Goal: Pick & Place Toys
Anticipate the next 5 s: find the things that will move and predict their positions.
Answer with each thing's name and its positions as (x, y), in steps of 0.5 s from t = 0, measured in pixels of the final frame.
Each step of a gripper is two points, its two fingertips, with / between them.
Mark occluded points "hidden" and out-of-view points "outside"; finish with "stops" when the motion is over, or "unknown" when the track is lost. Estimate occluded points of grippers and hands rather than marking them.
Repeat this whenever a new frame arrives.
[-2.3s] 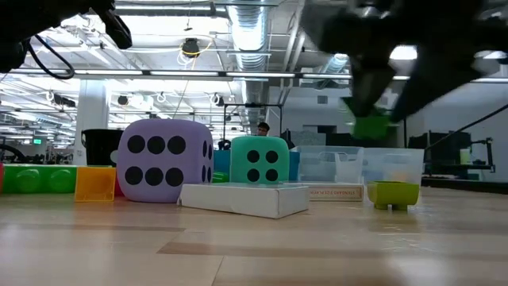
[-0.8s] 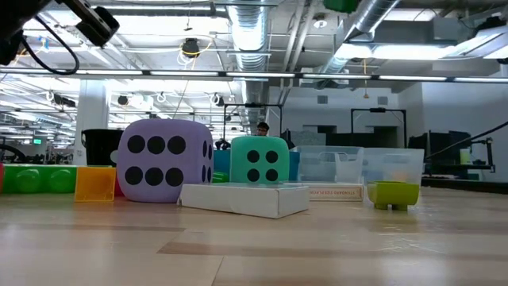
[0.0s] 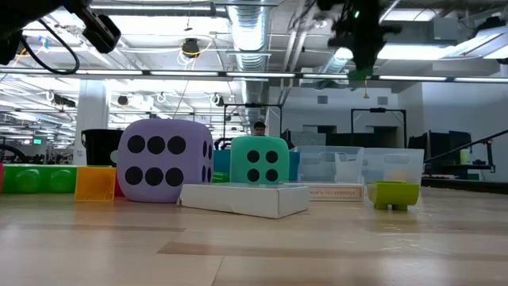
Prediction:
dark green toy block: (359, 77) (357, 123) (350, 122) (346, 122) (351, 113) (371, 92) (368, 108) (333, 181) stops
robot's left gripper: outside outside outside outside (180, 31)/(180, 31) (196, 30)/(196, 30) (203, 7)/(203, 7) (247, 56)/(247, 56) (230, 47)/(230, 47) (225, 53)/(225, 53) (225, 53)/(225, 53)
robot's right gripper: (360, 75)/(366, 73) (358, 123)/(363, 121) (348, 123)/(364, 115) (344, 121)/(360, 115) (343, 122)/(360, 115) (345, 88)/(363, 88) (357, 78)/(376, 87) (344, 90)/(360, 96) (352, 77)/(367, 86) (355, 130)/(371, 131) (352, 126)/(369, 124)

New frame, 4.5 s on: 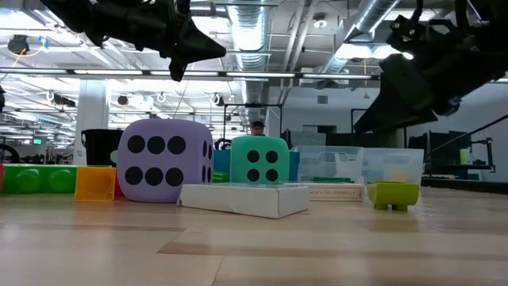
robot's left gripper: (225, 53)/(225, 53) (225, 53)/(225, 53) (225, 54)/(225, 54) (225, 54)/(225, 54) (225, 54)/(225, 54) (225, 54)/(225, 54) (225, 50)/(225, 50) (224, 42)/(224, 42) (222, 36)/(221, 31) stops
robot's right gripper: (355, 130)/(371, 131) (352, 126)/(369, 124) (332, 127)/(341, 127) (352, 149)/(355, 154) (356, 151)/(354, 153) (366, 152)/(356, 153) (371, 166)/(359, 166) (327, 81)/(312, 95) (285, 113)/(278, 128) (287, 115)/(280, 131) (286, 118)/(277, 128)

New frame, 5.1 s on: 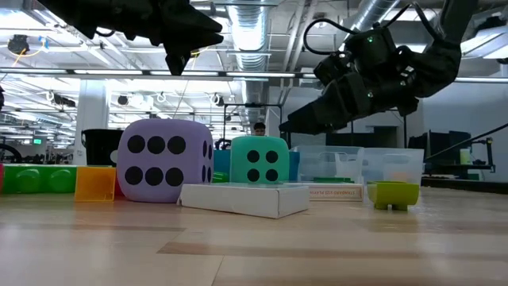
teal foam die: (260, 164) (260, 164) (260, 164) (260, 164) (260, 164) (260, 164) (258, 164) (256, 164) (248, 161) (238, 156) (238, 155)
robot's right gripper: (286, 118)/(277, 129) (289, 124)/(279, 133) (274, 120)/(268, 128) (278, 133)/(272, 140) (275, 125)/(268, 133) (275, 126)/(269, 135) (275, 135)/(274, 143) (273, 135)/(276, 143) (254, 132)/(260, 141) (230, 159)/(243, 165) (235, 151)/(246, 159)

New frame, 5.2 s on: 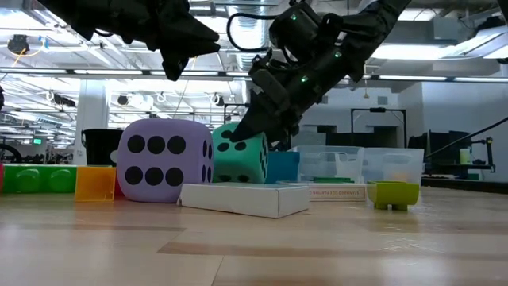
teal foam die: (239, 154) (250, 95) (264, 123) (263, 151) (263, 156) stops
robot's left gripper: (219, 48)/(218, 40) (219, 48)/(218, 39) (219, 46)/(218, 38) (221, 43)/(220, 35) (218, 31)/(216, 22) outside outside outside outside outside outside
robot's right gripper: (235, 147)/(246, 154) (249, 71)/(258, 81) (254, 99)/(265, 103) (243, 87)/(253, 93) (249, 15)/(254, 36) (232, 26)/(242, 48) (218, 73)/(231, 88) (215, 68)/(222, 90) (212, 76)/(219, 97) (175, 80)/(189, 113) (166, 121)/(186, 137)

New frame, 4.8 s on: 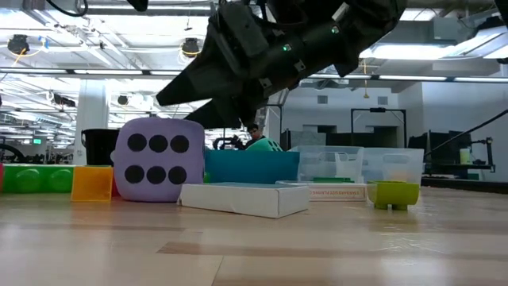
purple foam die: (160, 160) (164, 150) (164, 151) (188, 125) (225, 112) (237, 138) (235, 154) stops
robot's right gripper: (162, 102)/(181, 128) (169, 138)/(190, 146) (177, 147)/(192, 152) (185, 121)/(197, 128) (241, 79)/(251, 79) (228, 115)/(244, 122) (248, 67)/(263, 76) (309, 30)/(325, 49) (320, 132)/(338, 118) (305, 115)/(315, 107) (267, 103)/(275, 117)

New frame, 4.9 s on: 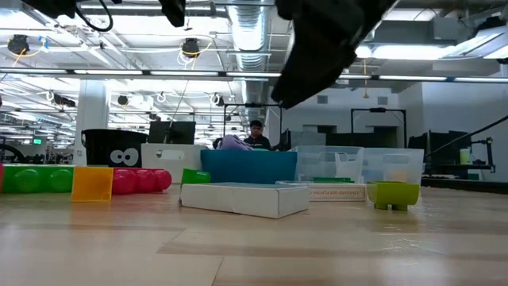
robot's left gripper: outside outside outside outside outside outside outside outside (234, 3)/outside (232, 11)/(230, 1) (226, 1)/outside
robot's right gripper: (274, 99)/(282, 109) (253, 68)/(267, 104) (249, 69)/(276, 103) (294, 116)/(314, 119) (402, 73)/(415, 78) (399, 69)/(422, 79) (389, 129)/(414, 133) (364, 152)/(385, 152) (346, 169)/(351, 162) (340, 162)/(332, 155) (332, 158)/(324, 152)

